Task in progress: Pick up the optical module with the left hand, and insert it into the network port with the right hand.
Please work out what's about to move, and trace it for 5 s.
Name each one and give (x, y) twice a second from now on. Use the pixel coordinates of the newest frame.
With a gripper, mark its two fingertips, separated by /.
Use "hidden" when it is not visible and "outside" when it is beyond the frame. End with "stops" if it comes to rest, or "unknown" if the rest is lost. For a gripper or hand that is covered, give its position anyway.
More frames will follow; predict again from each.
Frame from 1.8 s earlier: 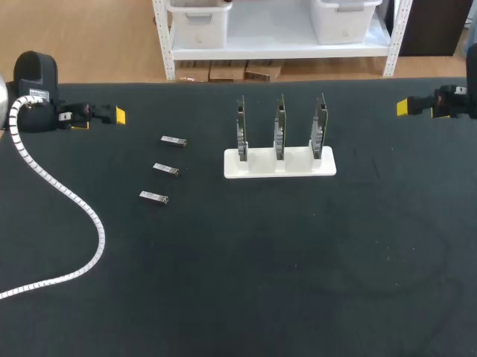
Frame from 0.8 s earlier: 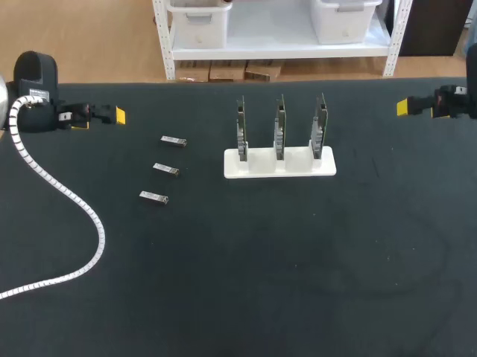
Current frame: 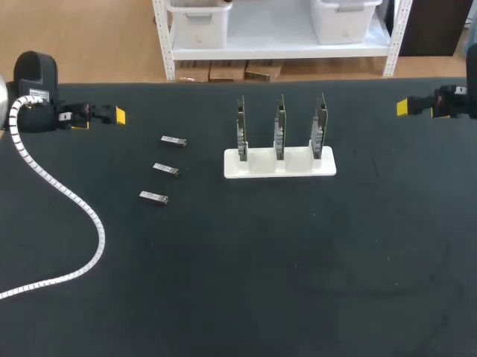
robot's left gripper: (87, 124)/(121, 119) (87, 124)/(121, 119) (87, 124)/(121, 119) (87, 124)/(121, 119) (87, 123)/(121, 119) (74, 118)/(103, 134) (69, 119)/(86, 153) (64, 122)/(80, 155) (65, 122)/(81, 155) (87, 112)/(88, 156) (107, 150)/(94, 191)

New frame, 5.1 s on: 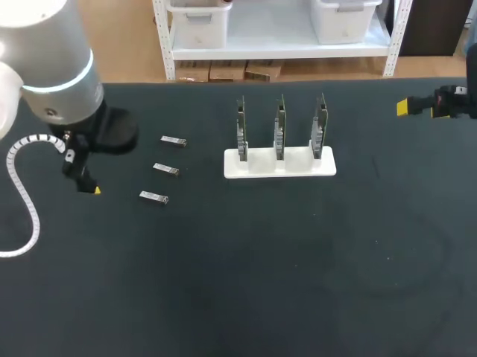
robot's left gripper: (107, 149)/(95, 190) (108, 148)/(96, 188) (108, 148)/(96, 188) (109, 147)/(96, 187) (110, 158)/(90, 194) (127, 162)/(114, 195) (134, 171)/(120, 208) (149, 174)/(135, 210) (153, 174)/(138, 209) (152, 178)/(137, 213) (162, 176)/(148, 210)

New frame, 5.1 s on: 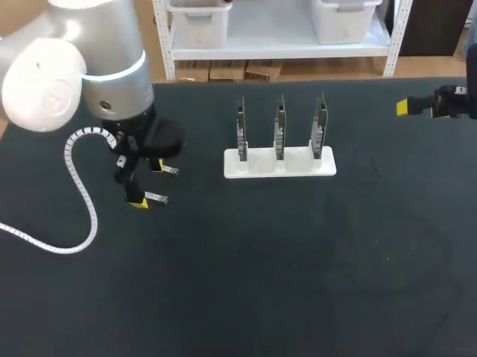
robot's left gripper: (158, 172)/(143, 205) (159, 180)/(147, 212) (151, 180)/(139, 212) (153, 176)/(143, 208) (150, 180)/(140, 211) (151, 180)/(141, 211) (152, 176)/(142, 208) (150, 178)/(140, 209) (148, 178)/(139, 211) (152, 178)/(142, 210) (152, 181)/(144, 205)

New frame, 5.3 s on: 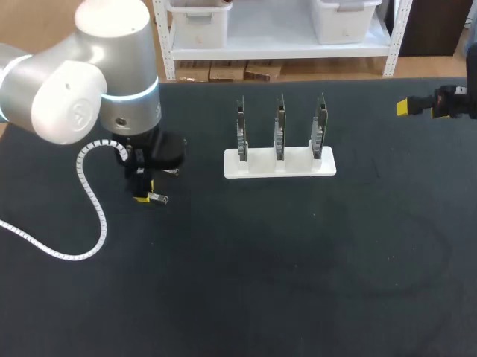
small silver optical module: (154, 197) (162, 180) (164, 171) (164, 164) (165, 159) (168, 155) (188, 112) (202, 92) (214, 80) (226, 69) (238, 64)
robot's left gripper: (148, 191)/(145, 200) (152, 183)/(150, 187) (157, 164)/(156, 168) (157, 160)/(156, 165) (156, 162)/(155, 167) (156, 162)/(155, 167) (180, 116)/(179, 122) (200, 92)/(199, 98) (206, 90)/(205, 96) (212, 81)/(211, 87) (236, 67)/(235, 73)

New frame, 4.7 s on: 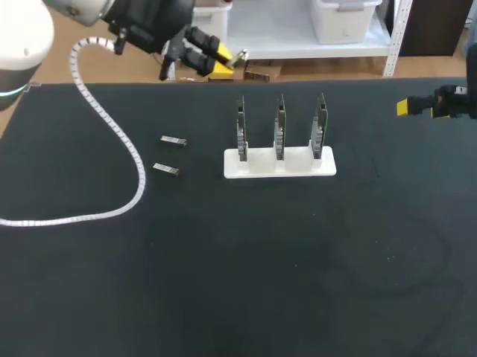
small silver optical module: (236, 60) (238, 67) (241, 80) (248, 80) (256, 78) (252, 77) (248, 76) (247, 76) stops
robot's left gripper: (228, 66)/(227, 73) (233, 74)/(233, 80) (236, 89)/(237, 94) (247, 89)/(247, 94) (254, 86)/(254, 92) (253, 85)/(253, 90) (251, 87)/(251, 92) (243, 87)/(243, 91) (244, 90)/(244, 95) (247, 90)/(248, 95) (248, 90)/(248, 94)

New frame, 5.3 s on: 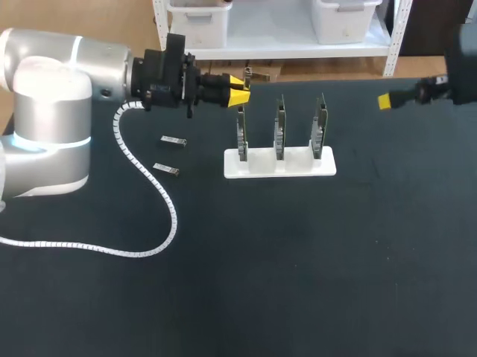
robot's right gripper: (384, 104)/(415, 98) (358, 82)/(379, 60) (316, 72)/(329, 47) (299, 68)/(307, 46) (299, 68)/(307, 46) (294, 80)/(298, 57) (266, 76)/(265, 47) (277, 96)/(271, 59) (258, 97)/(254, 60) (254, 93)/(248, 57) (247, 93)/(242, 59)

